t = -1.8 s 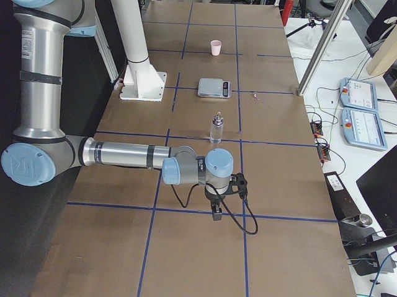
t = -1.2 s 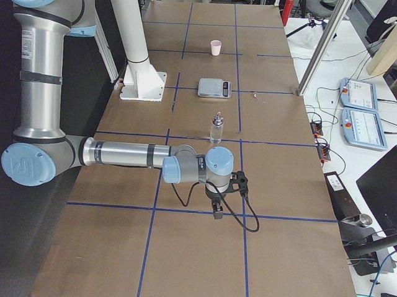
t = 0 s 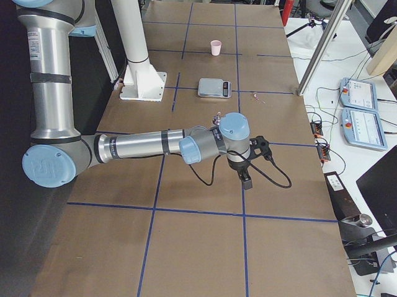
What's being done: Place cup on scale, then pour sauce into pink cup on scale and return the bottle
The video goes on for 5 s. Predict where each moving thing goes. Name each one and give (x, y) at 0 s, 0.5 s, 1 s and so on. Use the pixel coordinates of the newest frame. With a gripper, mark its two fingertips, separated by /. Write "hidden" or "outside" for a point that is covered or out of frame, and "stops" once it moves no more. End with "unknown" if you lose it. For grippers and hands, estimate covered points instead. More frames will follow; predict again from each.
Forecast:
pink cup: (216, 48) (216, 48) (216, 48) (216, 48) (216, 48) (216, 48) (216, 48) (217, 49) (223, 52) (219, 67) (215, 76)
robot's left gripper: outside (243, 1)/(237, 6) (232, 20)/(229, 24) (225, 29)/(224, 32) (221, 34)/(221, 37) (219, 37)/(218, 40) (217, 40)/(216, 42) (217, 41)/(217, 42) (223, 45)/(223, 45) (220, 59)/(220, 59) (213, 70)/(213, 70)

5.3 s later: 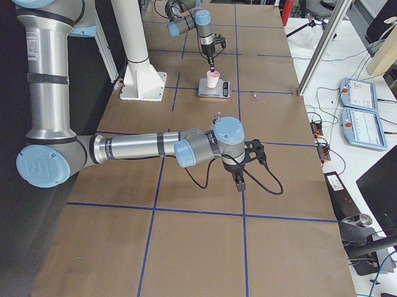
robot's left gripper: (212, 71)/(212, 71) (212, 71)/(213, 71) (212, 71)/(212, 71) (212, 66)/(212, 70) (223, 43)/(221, 50) (245, 6)/(241, 15) outside outside outside stops
robot's right gripper: (233, 168)/(240, 187) (233, 168)/(240, 188) (233, 168)/(240, 187) (233, 168)/(240, 187) (234, 157)/(239, 176) (226, 125)/(228, 144) (214, 103)/(213, 119) (200, 109)/(200, 123) (203, 121)/(204, 135) (207, 121)/(210, 134) (211, 123)/(214, 136)

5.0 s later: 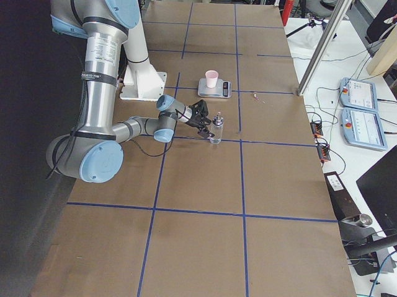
clear glass bottle with metal spout: (216, 129) (216, 129) (217, 129) (219, 124) (222, 116) (225, 108) (224, 100) (223, 92) (222, 88) stops
robot's right gripper: (211, 123)/(214, 136) (216, 122)/(219, 134) (218, 123)/(221, 135) (222, 124)/(224, 133) (225, 114)/(228, 122) (227, 103)/(231, 110) (230, 104)/(234, 109) (227, 94)/(231, 94) (223, 90)/(227, 86) (224, 91)/(228, 85) (224, 90)/(228, 83)

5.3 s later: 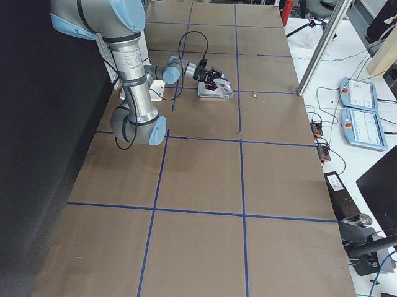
clear glass bottle with metal spout: (223, 87) (224, 85) (224, 84) (225, 82) (225, 82) (225, 82) (224, 80) (221, 78) (218, 75) (215, 83) (214, 97)
robot's right gripper: (224, 89)/(228, 81) (225, 86)/(228, 77) (225, 86)/(228, 76) (225, 86)/(228, 76) (225, 86)/(228, 76) (226, 85)/(229, 75) (225, 81)/(228, 74) (222, 80)/(225, 78) (220, 74)/(223, 76) (218, 81)/(221, 86) (217, 94)/(219, 100)

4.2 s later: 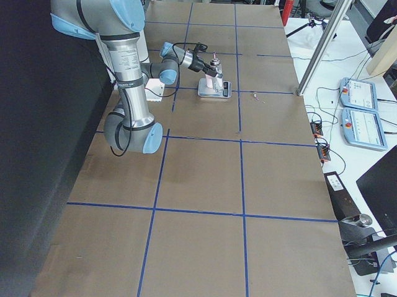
clear glass bottle with metal spout: (216, 74) (215, 88) (213, 101) (212, 110) (212, 116) (211, 120) stops
robot's right gripper: (219, 74)/(222, 77) (218, 85)/(220, 90) (217, 98)/(218, 105) (216, 107)/(218, 115) (215, 113)/(217, 121) (215, 117)/(216, 125) stops

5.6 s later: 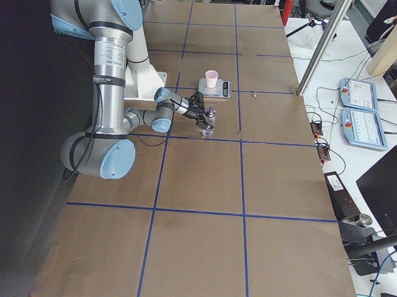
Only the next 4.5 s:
robot's right gripper: (211, 116)/(213, 128) (211, 115)/(213, 127) (209, 115)/(212, 126) (204, 119)/(206, 130) (198, 122)/(201, 133) (193, 130)/(198, 141) (207, 146)/(211, 160) (226, 171)/(232, 188) (220, 187)/(224, 207) (207, 192)/(209, 213)

